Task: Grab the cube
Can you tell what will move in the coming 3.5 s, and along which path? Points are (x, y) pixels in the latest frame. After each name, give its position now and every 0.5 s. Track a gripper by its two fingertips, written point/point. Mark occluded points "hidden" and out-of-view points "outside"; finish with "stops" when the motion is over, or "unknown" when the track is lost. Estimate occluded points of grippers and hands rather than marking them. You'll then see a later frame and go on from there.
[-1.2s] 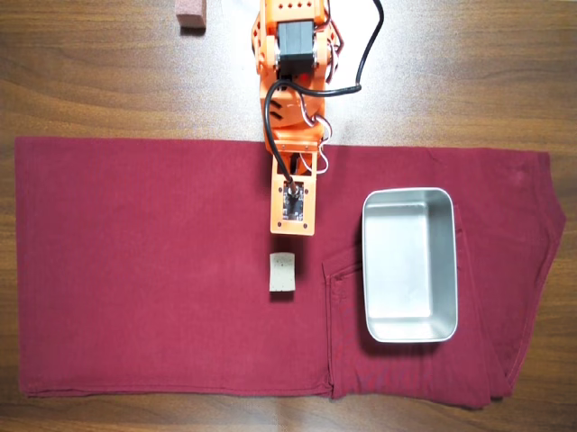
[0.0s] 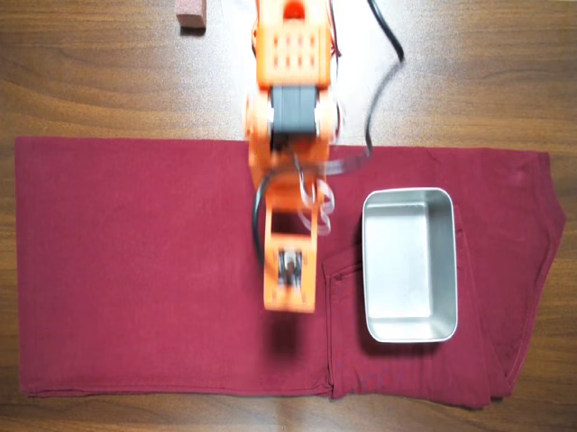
orange robot gripper: (283, 245)/(298, 245) (278, 255)/(296, 256) (273, 266)/(295, 267) (299, 271)/(323, 270) (412, 258)/(440, 250) (392, 260)/(425, 253) (344, 244)/(365, 241) (295, 228)/(305, 228)

